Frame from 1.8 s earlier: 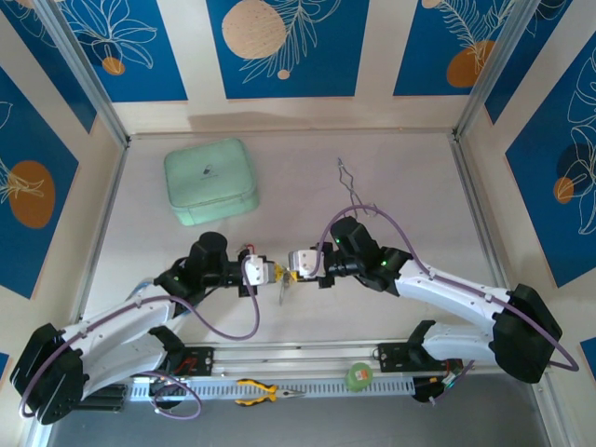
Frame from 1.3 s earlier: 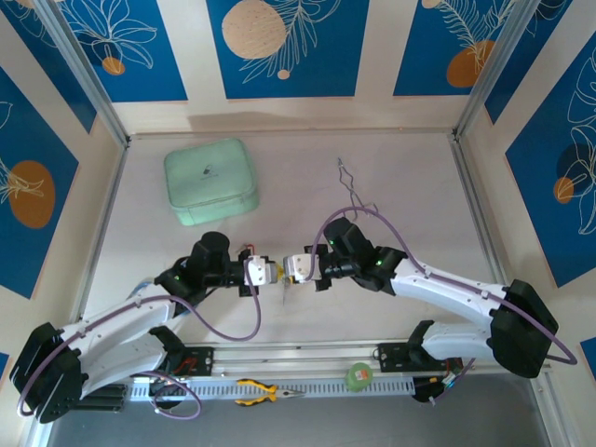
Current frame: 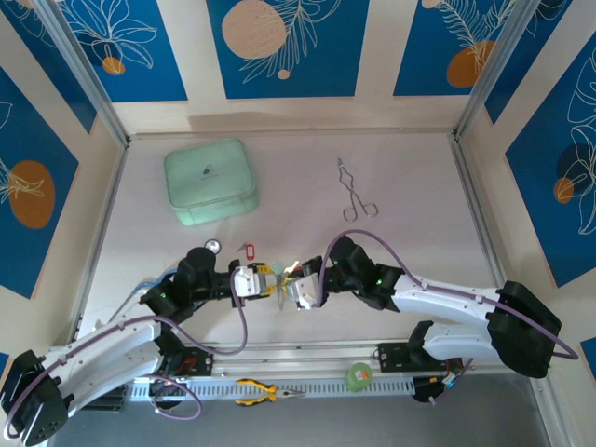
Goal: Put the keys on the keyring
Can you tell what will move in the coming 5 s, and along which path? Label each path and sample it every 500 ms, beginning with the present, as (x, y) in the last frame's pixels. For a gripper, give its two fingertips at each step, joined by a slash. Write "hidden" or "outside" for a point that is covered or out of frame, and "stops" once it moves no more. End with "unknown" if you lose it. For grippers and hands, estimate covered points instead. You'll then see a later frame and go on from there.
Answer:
metal keyring holder: (280, 291) (280, 291) (280, 291) (281, 291) (280, 290) (279, 290) (280, 289) (281, 289) (253, 281) (225, 274) (228, 276)
robot's left gripper: (273, 273)/(275, 285) (272, 279)/(273, 290) (276, 281)/(276, 287) (278, 281)/(278, 282) (277, 281)/(277, 281) (278, 282)/(278, 282) (278, 282)/(278, 282) (279, 280)/(279, 280) (251, 260)/(251, 260) (210, 255)/(210, 255) (211, 256)/(211, 256)
robot's right gripper: (285, 283)/(284, 283) (285, 282)/(285, 281) (284, 283)/(284, 282) (282, 281)/(282, 281) (288, 285)/(286, 279) (287, 283)/(286, 279) (284, 280)/(284, 280) (283, 279)/(283, 278) (286, 243)/(291, 232) (249, 244)/(256, 235) (247, 251)/(253, 243)

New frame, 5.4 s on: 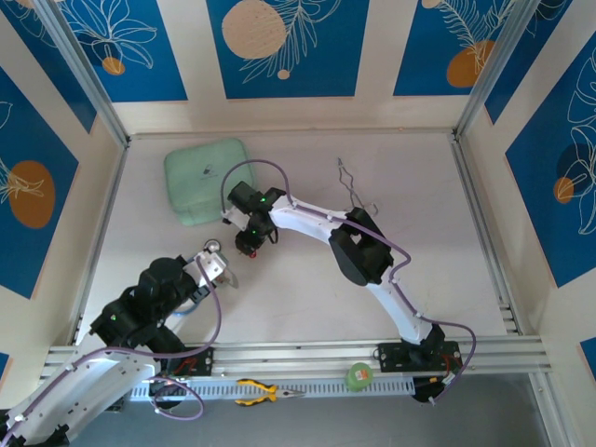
metal keyring holder: (229, 277) (231, 277) (233, 276) (237, 277) (252, 280) (266, 283) (268, 284) (269, 284) (269, 284) (270, 284) (275, 285)
key with red tag: (250, 250) (250, 250) (251, 253) (268, 261) (299, 275) (312, 281) (312, 281) (312, 281) (313, 279) (314, 268) (297, 270)
second key with red tag: (221, 278) (223, 279) (225, 279) (225, 278) hidden hidden hidden hidden hidden hidden (265, 278)
robot's left gripper: (213, 257)/(213, 257) (215, 258)/(215, 258) (218, 257)/(218, 257) (221, 257)/(221, 257) (247, 264)/(247, 264) (261, 265)/(261, 265) (261, 266)/(261, 266) (261, 266)/(261, 266) (261, 266)/(261, 266) (263, 265)/(263, 265) (270, 266)/(270, 266)
robot's right gripper: (247, 248)/(254, 240) (245, 242)/(252, 234) (248, 245)/(254, 238) (257, 248)/(257, 247) (310, 267)/(311, 267) (313, 270)/(319, 267) (315, 272)/(320, 269) (315, 272)/(319, 269) (318, 272)/(318, 272) (313, 256)/(313, 256) (296, 264)/(296, 264)

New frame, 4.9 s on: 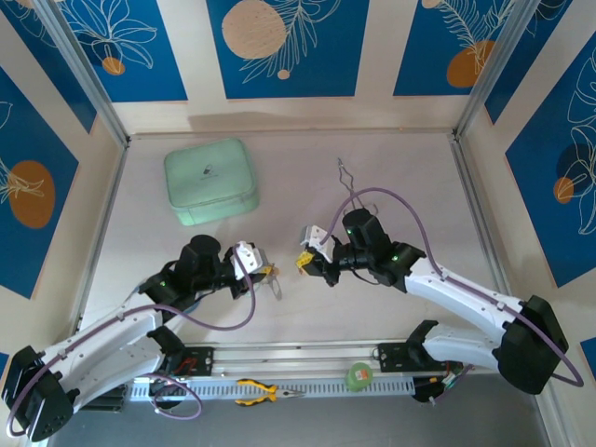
key with green tag: (260, 284) (263, 285) (264, 285) (263, 285) (262, 284) (261, 284) (260, 286) (264, 287) (269, 289) stops
key with red tag: (302, 269) (280, 273) (278, 270) (278, 270) (277, 267) (278, 262) (281, 264) (281, 268) (277, 270) (275, 272) (275, 276)
second key with red tag: (264, 278) (267, 278) (267, 278) (267, 278) (266, 277) (263, 277) (264, 277) (269, 277) (272, 277) (273, 277) (277, 274)
robot's left gripper: (269, 266)/(269, 266) (272, 266)/(272, 266) (273, 265)/(273, 265) (273, 266)/(273, 266) (273, 264)/(273, 264) (271, 262)/(271, 262) (271, 259)/(271, 259) (276, 261)/(276, 261) stops
robot's right gripper: (299, 262)/(299, 262) (281, 266)/(281, 266) (279, 262)/(279, 262) (278, 261)/(278, 260) (278, 256)/(279, 256) (278, 252)/(278, 251) (285, 249)/(290, 240) (286, 265)/(286, 253) (288, 268)/(289, 254) (288, 265)/(288, 265) (292, 265)/(293, 255)

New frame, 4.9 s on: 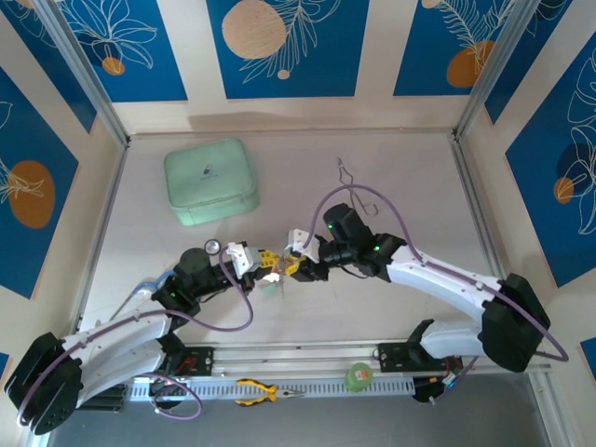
key with green tag: (270, 287) (281, 290) (289, 283) (291, 287) stops
key with red tag: (275, 275) (276, 279) (282, 277) (277, 281) (277, 282) (277, 283) (279, 283) (286, 283) (293, 282) stops
second key with red tag: (276, 273) (284, 279) (292, 271) (288, 270) (287, 273) (287, 275) (288, 276) (289, 275) stops
robot's right gripper: (288, 270)/(289, 260) (289, 262)/(290, 254) (287, 263)/(287, 262) (288, 260)/(288, 260) (290, 264)/(290, 255) (289, 263)/(290, 254) (293, 272)/(294, 260) (286, 270)/(286, 269) (294, 260)/(295, 251) (289, 262)/(289, 257) (292, 257)/(292, 256)

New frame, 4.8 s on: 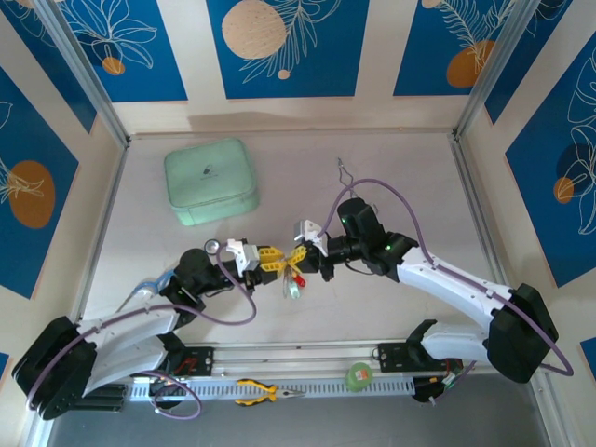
key with green tag: (293, 288) (291, 289) (292, 292) (293, 293) (294, 293) (293, 292) (295, 293) (293, 293) (291, 289) (287, 297) (287, 300)

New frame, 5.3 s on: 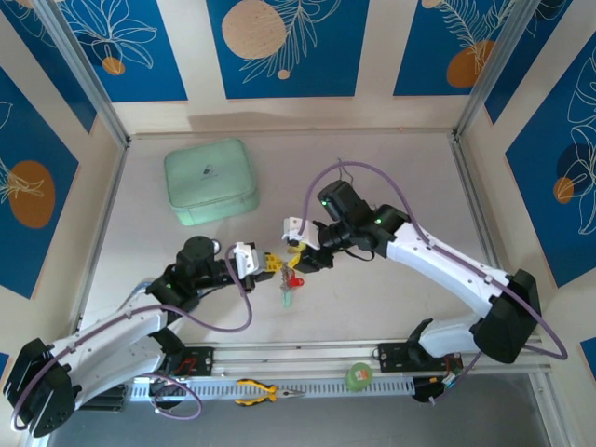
metal keyring holder: (285, 280) (281, 274) (270, 277) (294, 273) (287, 276) (285, 277) stops
key with green tag: (287, 296) (281, 291) (277, 285) (300, 284) (280, 287) (280, 287) (293, 288) (291, 289) (287, 289) (281, 292) (272, 296)
key with red tag: (294, 282) (289, 279) (280, 277) (306, 275) (279, 277) (278, 279) (275, 283) (274, 284) (277, 280) (275, 281) (269, 287)
second key with red tag: (290, 275) (288, 274) (282, 273) (301, 269) (292, 265) (293, 268) (291, 274) (290, 274) (289, 271) (285, 274) (279, 279)
robot's left gripper: (282, 264)/(282, 264) (280, 258)/(280, 258) (282, 253)/(282, 253) (284, 252)/(284, 252) (286, 254)/(286, 254) (282, 250)/(285, 261) (283, 259)/(284, 264) (284, 263)/(284, 263) (283, 260)/(283, 260) (284, 255)/(284, 255) (282, 253)/(282, 253)
robot's right gripper: (291, 264)/(291, 253) (291, 274)/(293, 261) (286, 269)/(286, 268) (297, 258)/(299, 248) (290, 258)/(291, 254) (292, 259)/(292, 258) (291, 265)/(291, 265) (291, 263)/(291, 256) (293, 272)/(293, 260) (282, 269)/(282, 269) (292, 263)/(294, 252)

